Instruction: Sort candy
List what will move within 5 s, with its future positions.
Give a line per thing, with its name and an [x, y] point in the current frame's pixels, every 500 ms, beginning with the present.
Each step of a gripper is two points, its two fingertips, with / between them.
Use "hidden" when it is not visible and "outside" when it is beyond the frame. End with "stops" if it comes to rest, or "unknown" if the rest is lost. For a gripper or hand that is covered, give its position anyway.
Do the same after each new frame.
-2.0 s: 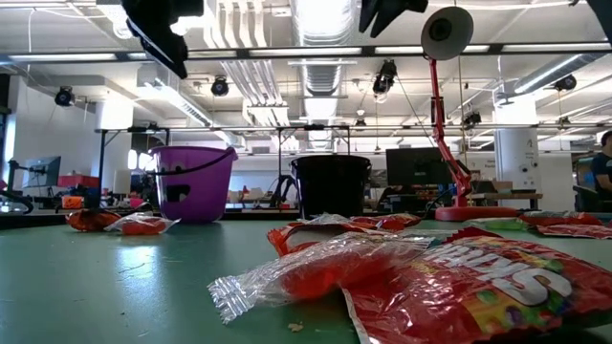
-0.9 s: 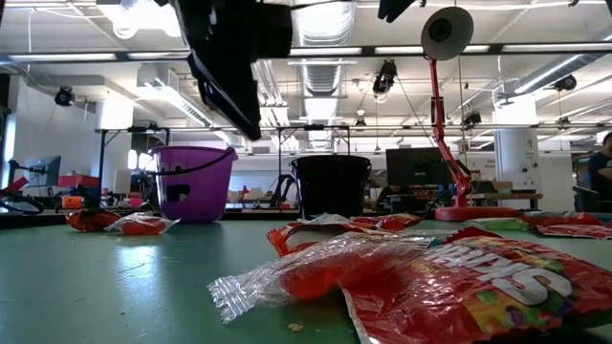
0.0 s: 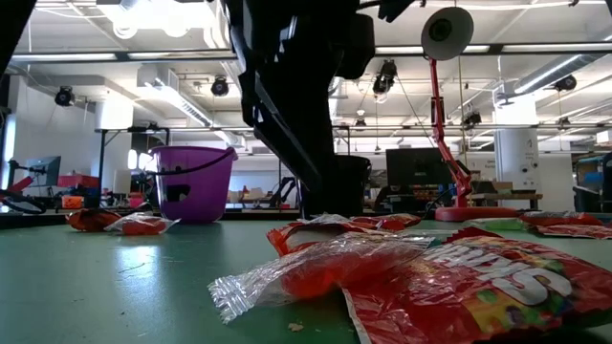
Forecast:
orange candy packet: [331, 232] [331, 232] [331, 232] [332, 231] [306, 216] [298, 162] [295, 117] [292, 95] [289, 73] [296, 65] [303, 49]
robot's left gripper: [314, 187]/[326, 176] [308, 214]/[319, 207] [315, 244]/[327, 239] [320, 252]/[323, 252] [289, 227]/[289, 227] [282, 169]/[282, 169] [272, 110]/[272, 110] [270, 81]/[271, 81] [282, 75]/[282, 74] [291, 75]/[291, 75] [302, 52]/[302, 52]
robot's right gripper: [383, 18]/[389, 21] [382, 18]/[389, 21] [382, 18]/[389, 21] [382, 18]/[389, 21] [383, 18]/[389, 21] [383, 18]/[389, 21] [383, 18]/[389, 21] [378, 15]/[383, 20] [356, 29]/[359, 35] [323, 41]/[327, 47] [319, 52]/[324, 57]

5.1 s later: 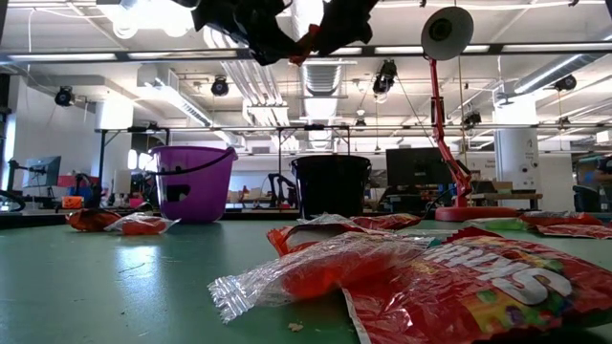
orange candy packet: [304, 45] [305, 48] [310, 54] [317, 61] [329, 75] hidden hidden hidden hidden hidden hidden
robot's left gripper: [302, 52]/[302, 52] [303, 52]/[303, 52] [309, 60]/[309, 60] [308, 65]/[308, 63] [302, 71]/[303, 66] [266, 67]/[264, 61] [223, 69]/[220, 60] [169, 110]/[165, 98] [144, 154]/[140, 146] [136, 191]/[134, 185] [146, 214]/[145, 210]
robot's right gripper: [315, 49]/[321, 54] [311, 38]/[316, 43] [316, 45]/[317, 46] [326, 53]/[326, 53] [339, 66]/[339, 66] [336, 94]/[340, 94] [337, 86]/[344, 88] [353, 73]/[361, 76] [366, 72]/[374, 75] [381, 46]/[389, 50] [391, 32]/[398, 37]

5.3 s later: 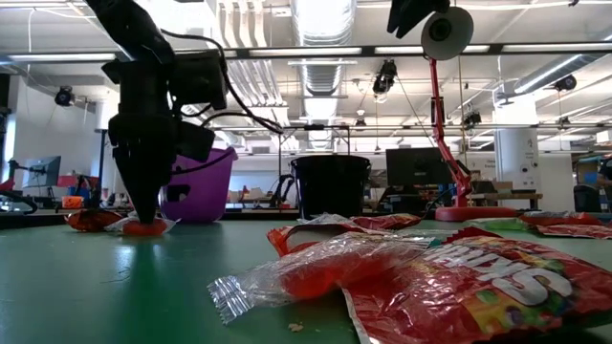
red gummy in clear wrapper: [142, 226] [148, 225] [150, 209] [193, 155] [266, 85] [297, 64] [304, 62] [308, 60] [309, 58] stops
robot's left gripper: [145, 231]/[144, 229] [149, 231]/[149, 231] [149, 211]/[149, 211] [188, 163]/[188, 163] [285, 56]/[285, 56] [298, 65]/[298, 65] [305, 59]/[305, 59] [307, 56]/[307, 56] [308, 54]/[308, 54] [310, 50]/[310, 50] [311, 49]/[311, 49]
robot's right gripper: [391, 32]/[398, 36] [391, 32]/[398, 37] [391, 33]/[397, 37] [391, 36]/[398, 41] [382, 28]/[388, 37] [340, 9]/[345, 23] [311, 42]/[318, 54] [319, 48]/[326, 57] [317, 46]/[325, 56] [317, 49]/[321, 54] [318, 50]/[318, 50]

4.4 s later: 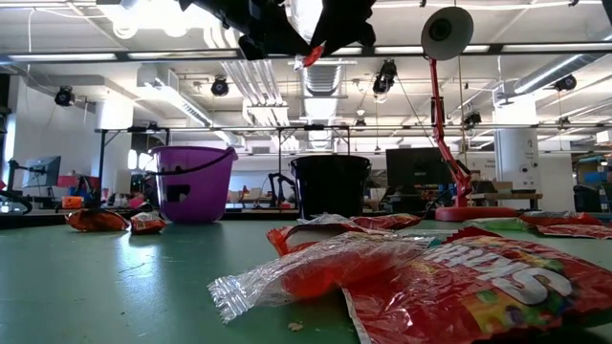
red gummy in clear wrapper: [312, 55] [312, 56] [318, 59] [348, 56] [381, 46] hidden hidden hidden hidden hidden hidden
robot's left gripper: [310, 51]/[310, 51] [311, 49]/[311, 49] [309, 49]/[309, 48] [299, 58]/[301, 52] [294, 52]/[295, 47] [289, 54]/[290, 48] [286, 44]/[288, 39] [281, 50]/[283, 45] [270, 60]/[272, 54] [260, 63]/[262, 49] [260, 71]/[258, 54]
robot's right gripper: [316, 47]/[322, 55] [318, 50]/[318, 51] [323, 54]/[323, 54] [354, 57]/[354, 57] outside outside outside outside outside outside [564, 1]/[570, 13]

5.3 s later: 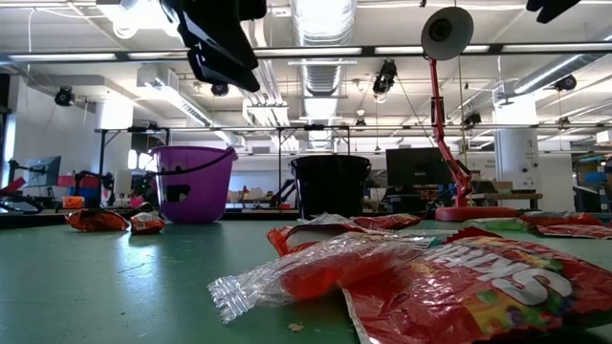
orange candy packet: [333, 245] [333, 245] [333, 245] [333, 247] [334, 246] [340, 240] [326, 235] [315, 135] [318, 118] [312, 122] [309, 125]
red gummy in clear wrapper: [320, 272] [320, 272] [320, 273] [320, 273] [318, 274] [305, 278] [287, 282] stops
red Skittles packet: [475, 290] [475, 290] [475, 290] [475, 290] [478, 291] [489, 292] [500, 293] stops
robot's left gripper: [255, 87]/[253, 67] [265, 85]/[257, 47] [308, 155]/[310, 124] [332, 200]/[342, 170] [311, 256]/[322, 239] [315, 269]/[319, 265] [299, 235]/[299, 235] [299, 135]/[299, 135] [307, 115]/[307, 115] [303, 124]/[303, 124] [305, 121]/[306, 121]
robot's right gripper: [535, 9]/[543, 19] [522, 17]/[533, 26] [528, 17]/[536, 26] [543, 19]/[549, 27] [545, 19]/[549, 27] [546, 19]/[549, 27] [546, 19]/[549, 27] [546, 19]/[549, 27] [539, 18]/[542, 26] [512, 18]/[520, 26] [499, 28]/[510, 34]

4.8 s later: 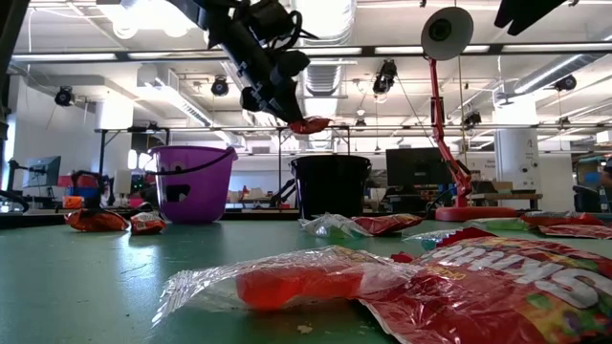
red candy packet: [384, 224] [384, 224] [384, 224] [384, 224] [385, 224] [385, 225] [385, 226] [383, 223] [384, 216] [355, 137] [331, 72]
robot's left gripper: [301, 125]/[301, 125] [306, 121]/[309, 118] [295, 116]/[298, 112] [275, 97]/[276, 93] [268, 90]/[268, 86] [264, 92]/[265, 88] [263, 93]/[264, 89] [263, 93]/[263, 89] [259, 95]/[259, 91] [260, 94]/[260, 90] [287, 67]/[288, 57]
robot's right gripper: [501, 26]/[512, 32] [495, 31]/[506, 37] [461, 36]/[473, 41] [415, 73]/[432, 78] [386, 145]/[402, 149] [378, 182]/[392, 188] [380, 221]/[395, 224] [392, 253]/[400, 253] [386, 208]/[386, 208] [361, 119]/[361, 119] [334, 68]/[334, 68]

